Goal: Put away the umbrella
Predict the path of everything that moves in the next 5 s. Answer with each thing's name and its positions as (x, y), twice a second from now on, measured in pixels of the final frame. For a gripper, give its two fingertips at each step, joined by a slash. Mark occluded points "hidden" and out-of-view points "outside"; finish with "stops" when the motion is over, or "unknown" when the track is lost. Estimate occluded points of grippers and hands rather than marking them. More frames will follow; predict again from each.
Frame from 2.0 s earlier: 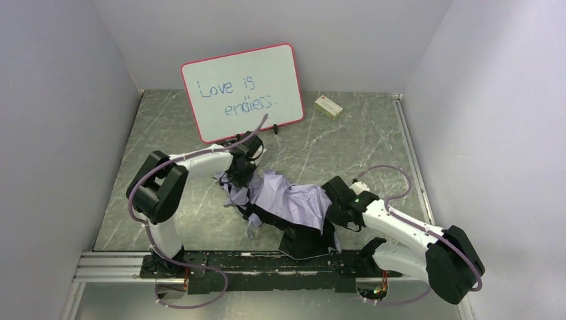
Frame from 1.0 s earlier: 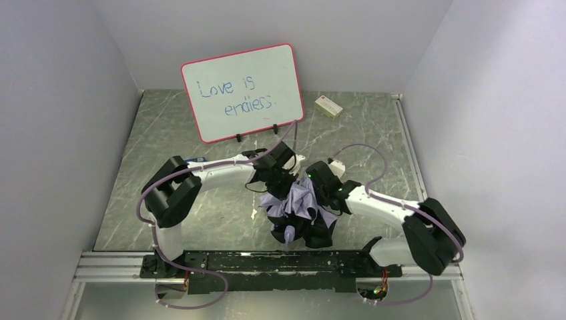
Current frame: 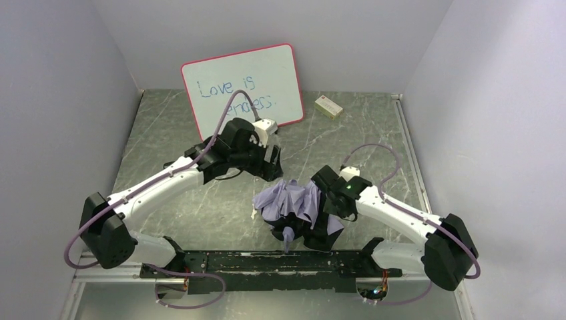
lavender and black folding umbrella: (296, 212) (296, 212) (297, 209) (295, 207) (289, 205) (280, 200) (264, 187) (259, 184) stops
robot's left gripper: (264, 163)/(283, 173) (278, 195)/(297, 208) (280, 209)/(294, 221) (283, 204)/(287, 213) (283, 197)/(285, 207) (276, 188)/(275, 196) (259, 175)/(260, 182) stops
robot's right gripper: (331, 209)/(336, 211) (320, 222)/(326, 224) (301, 216)/(304, 218) (292, 214)/(296, 217) (319, 196)/(326, 201) (323, 189)/(338, 193) (309, 187)/(324, 182) (300, 191)/(309, 176) (300, 206)/(304, 191) (302, 202)/(304, 190) (298, 200)/(298, 200)

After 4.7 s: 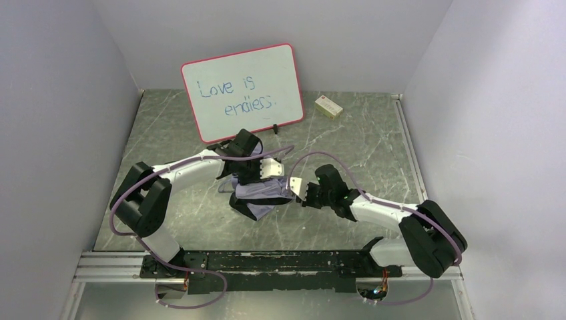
robot's right gripper: (301, 198)/(301, 194) (288, 205)/(288, 204) (277, 230)/(277, 230) (256, 256)/(256, 256) (246, 249)/(246, 249) (270, 257)/(275, 253) (286, 224)/(297, 219) (278, 250)/(285, 243) (274, 243)/(283, 232) (285, 225)/(297, 216) (276, 249)/(277, 230)

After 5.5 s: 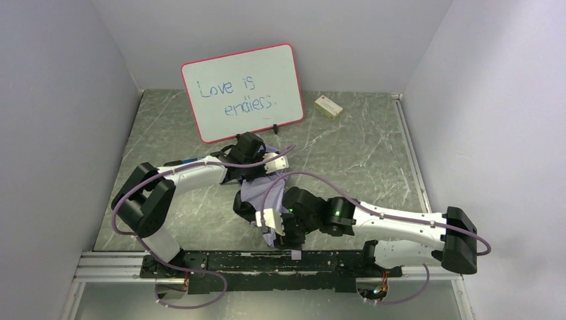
lavender and black folding umbrella: (264, 191) (264, 191) (264, 191) (264, 193) (265, 194) (265, 194) (265, 194) (265, 194) (265, 194) (270, 204) (271, 206)
robot's left gripper: (259, 166)/(260, 171) (259, 166)/(260, 170) (259, 166)/(260, 171) (260, 167)/(261, 171) (260, 168)/(261, 172) (261, 169)/(262, 173) (261, 168)/(262, 173) (261, 169)/(262, 173) (262, 169)/(262, 173) (268, 177)/(268, 181) (266, 172)/(270, 196)
robot's right gripper: (279, 249)/(276, 233) (286, 251)/(285, 244) (280, 257)/(280, 257) (282, 248)/(282, 247) (298, 261)/(298, 261) (282, 285)/(279, 277) (268, 265)/(267, 256) (289, 220)/(295, 216) (318, 180)/(325, 181) (321, 152)/(333, 155) (313, 148)/(331, 146)

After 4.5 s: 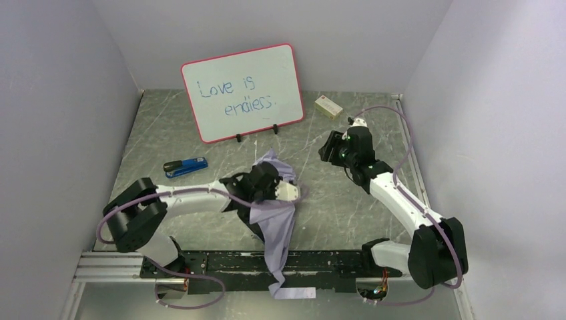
robot's left gripper: (268, 179)/(269, 183) (265, 171)/(271, 196) (244, 163)/(263, 190) (241, 168)/(260, 194) (236, 165)/(256, 191) (215, 142)/(245, 158) (217, 101)/(245, 111) (242, 127)/(258, 141) (253, 149)/(262, 165) (264, 170)/(269, 186) (266, 180)/(269, 194)
robot's right gripper: (320, 150)/(333, 153) (312, 148)/(329, 145) (282, 157)/(293, 145) (273, 192)/(274, 174) (274, 208)/(274, 188) (274, 200)/(275, 191) (275, 194)/(275, 185) (278, 187)/(278, 180) stops

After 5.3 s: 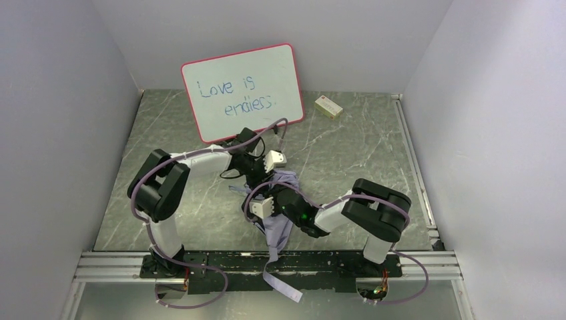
lavender and black folding umbrella: (272, 202) (274, 202) (275, 199) (275, 196) (274, 194) (273, 194) (272, 194) (272, 192) stops
robot's left gripper: (267, 187)/(268, 192) (269, 186)/(270, 193) (268, 184)/(269, 191) (267, 170)/(268, 178) (264, 170)/(265, 176) (266, 173)/(266, 179) (266, 174)/(266, 179) (263, 161)/(268, 178) (236, 146)/(255, 161) (238, 122)/(256, 135) (265, 156)/(270, 171)
robot's right gripper: (277, 187)/(277, 181) (281, 193)/(286, 172) (301, 171)/(321, 157) (306, 148)/(324, 143) (289, 162)/(299, 151) (279, 176)/(280, 160) (281, 187)/(281, 176) (282, 184)/(283, 177) (283, 181)/(285, 172) (284, 181)/(285, 172) (285, 185)/(286, 177)

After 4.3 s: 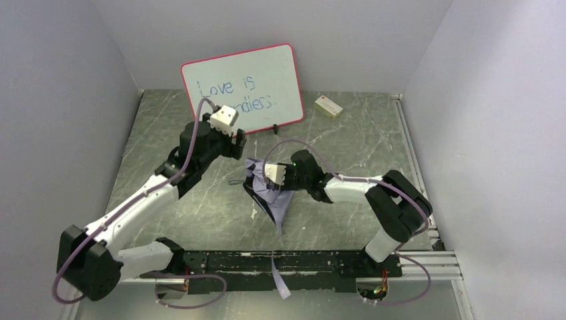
lavender and black folding umbrella: (270, 188) (271, 189) (273, 191) (274, 192) (276, 193) (278, 194) (277, 177) (277, 174) stops
robot's left gripper: (225, 128)/(246, 138) (260, 140)/(269, 156) (266, 169)/(269, 184) (267, 179)/(269, 193) (270, 188)/(270, 190) (269, 186)/(269, 189) (269, 169)/(269, 173) (268, 164)/(269, 168) stops
robot's right gripper: (283, 180)/(285, 171) (285, 184)/(286, 176) (284, 187)/(285, 179) (284, 188)/(285, 180) (286, 189)/(287, 181) (285, 192)/(291, 176) (286, 191)/(298, 183) (287, 202)/(305, 201) (291, 201)/(303, 202) (288, 205)/(295, 206) (288, 207)/(289, 207)

